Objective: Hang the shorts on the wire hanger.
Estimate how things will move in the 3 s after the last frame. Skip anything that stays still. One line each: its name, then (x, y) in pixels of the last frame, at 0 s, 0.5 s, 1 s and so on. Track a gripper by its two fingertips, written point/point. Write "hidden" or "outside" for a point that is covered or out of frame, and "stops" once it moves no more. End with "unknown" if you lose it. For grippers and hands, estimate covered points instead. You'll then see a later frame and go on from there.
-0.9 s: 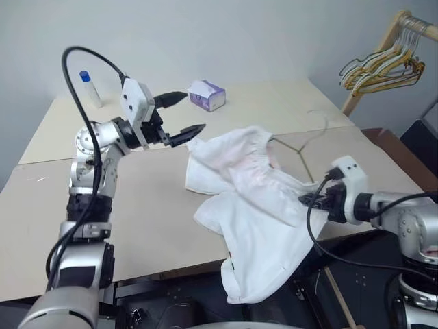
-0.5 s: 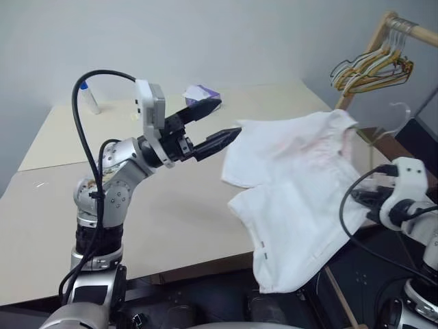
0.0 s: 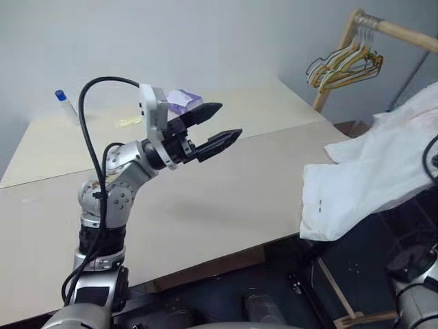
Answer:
white shorts: (381, 167) (405, 181) (409, 186) (411, 191) (407, 204) (400, 209) (397, 209)
left gripper: (222, 105)/(242, 130) (229, 101)/(248, 129) (226, 96)/(246, 124) (226, 96)/(245, 123) (224, 95)/(244, 123) (221, 98)/(241, 126) (205, 110)/(225, 138)
right gripper: (432, 159)/(434, 164) outside outside outside outside outside (420, 70)/(413, 82)

